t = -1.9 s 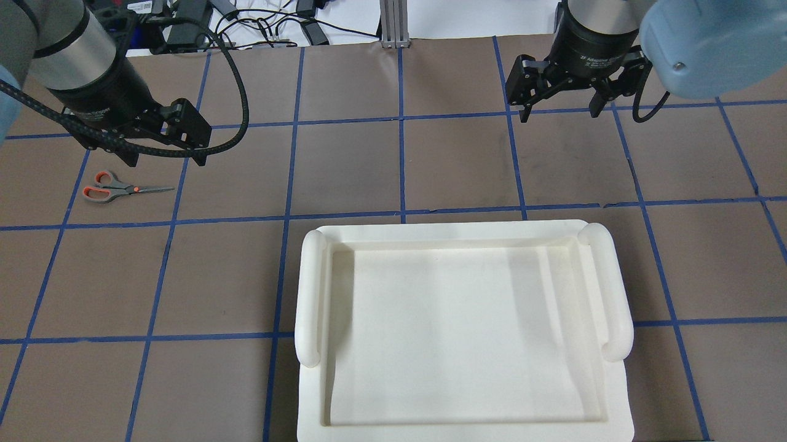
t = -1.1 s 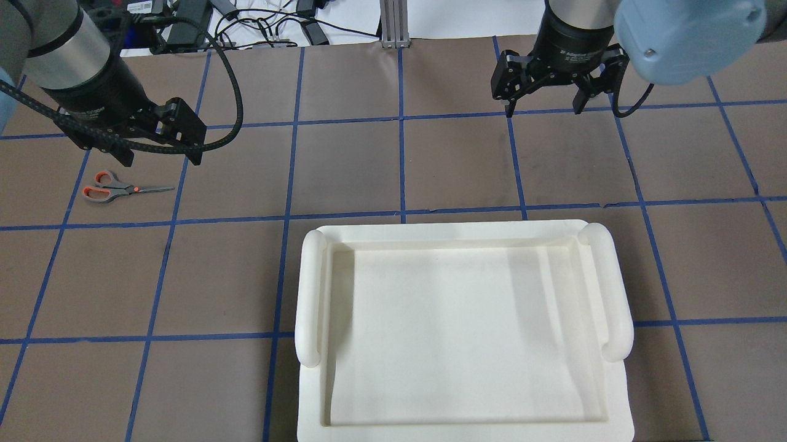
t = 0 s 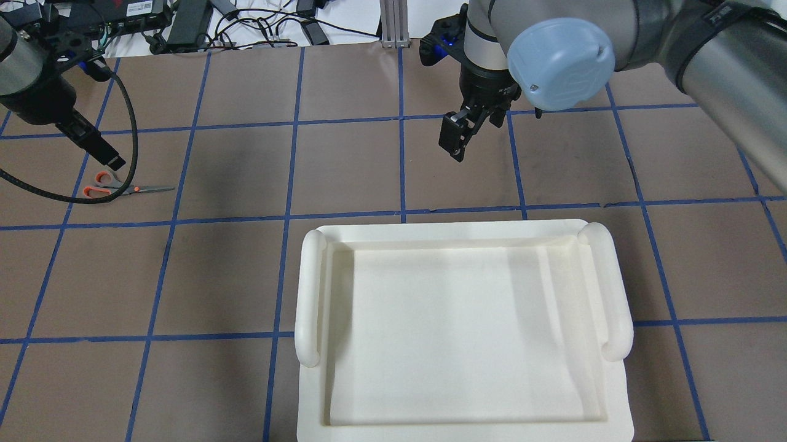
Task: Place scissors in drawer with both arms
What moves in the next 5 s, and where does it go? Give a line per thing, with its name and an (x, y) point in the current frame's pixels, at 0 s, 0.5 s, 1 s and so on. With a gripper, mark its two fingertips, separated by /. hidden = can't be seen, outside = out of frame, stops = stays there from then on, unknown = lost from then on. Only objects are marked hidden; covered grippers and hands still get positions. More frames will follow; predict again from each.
orange-handled scissors: (122, 188) (122, 188) (122, 188) (122, 188) (122, 188) (122, 188) (122, 188) (122, 188) (122, 187) (120, 185) (117, 172)
robot's left gripper: (91, 137)/(121, 166) (105, 140)/(111, 176) (122, 147)/(114, 184) (132, 160)/(119, 194) (134, 165)/(121, 198) (135, 169)/(123, 200) (136, 171)/(124, 201) (137, 172)/(126, 201) (137, 176)/(127, 199) (129, 180)/(125, 191) (127, 167)/(123, 178)
robot's right gripper: (458, 158)/(494, 127) (453, 179)/(476, 144) (457, 195)/(470, 158) (447, 206)/(454, 166) (441, 207)/(441, 168) (438, 222)/(439, 184) (441, 232)/(440, 194) (442, 235)/(441, 197) (443, 238)/(443, 200) (445, 243)/(444, 206) (444, 244)/(443, 207)

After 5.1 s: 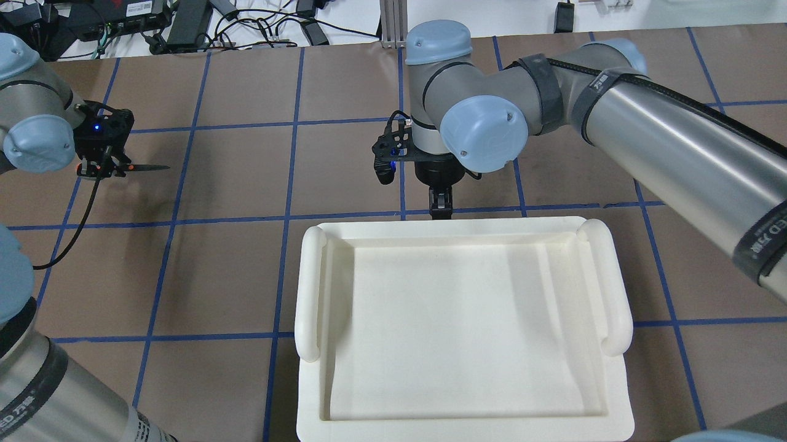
wooden drawer with white handle: hidden hidden hidden hidden (439, 289) (437, 279) (435, 269) (433, 249) (432, 232) (433, 224) (434, 223)
robot's right gripper: (443, 244)/(442, 207) (436, 242)/(435, 204) (432, 237)/(430, 199) (435, 240)/(432, 202) (434, 235)/(430, 197) (430, 224)/(426, 186) (429, 214)/(425, 175) (424, 193)/(420, 156) (425, 175)/(422, 138) (425, 170)/(423, 134) (426, 168)/(424, 132)

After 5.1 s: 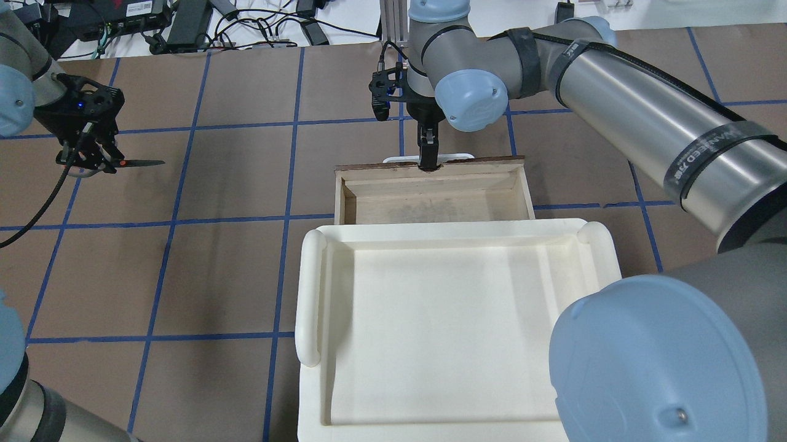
orange-handled scissors: (111, 162) (112, 162) (114, 162) (136, 155) (180, 145) (237, 145) (312, 164) (366, 189) (405, 210) (407, 214) (407, 217)
robot's left gripper: (120, 160)/(114, 171) (122, 160)/(116, 171) (123, 160)/(117, 171) (145, 150)/(140, 162) (191, 138)/(187, 151) (248, 137)/(247, 150) (326, 159)/(327, 173) (381, 187)/(381, 202) (407, 205)/(406, 220) (411, 208)/(410, 223) (410, 188)/(409, 223)
robot's right gripper: (426, 168)/(425, 132) (426, 165)/(425, 128) (440, 145)/(440, 103) (495, 129)/(498, 81) (523, 123)/(544, 77) (530, 118)/(575, 81) (532, 122)/(592, 98) (548, 111)/(615, 95) (561, 108)/(631, 94) stops

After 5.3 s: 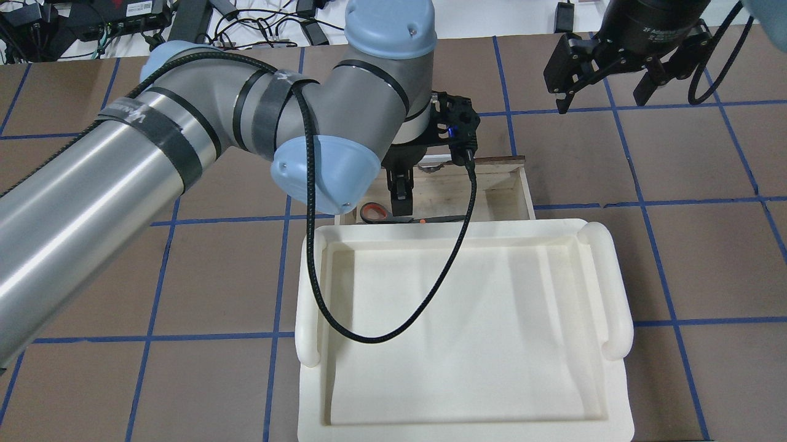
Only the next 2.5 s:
robot's left gripper: (398, 168)/(402, 208) (334, 123)/(366, 155) (219, 104)/(273, 120) (172, 121)/(231, 123) (156, 134)/(216, 133) (157, 138)/(217, 137)

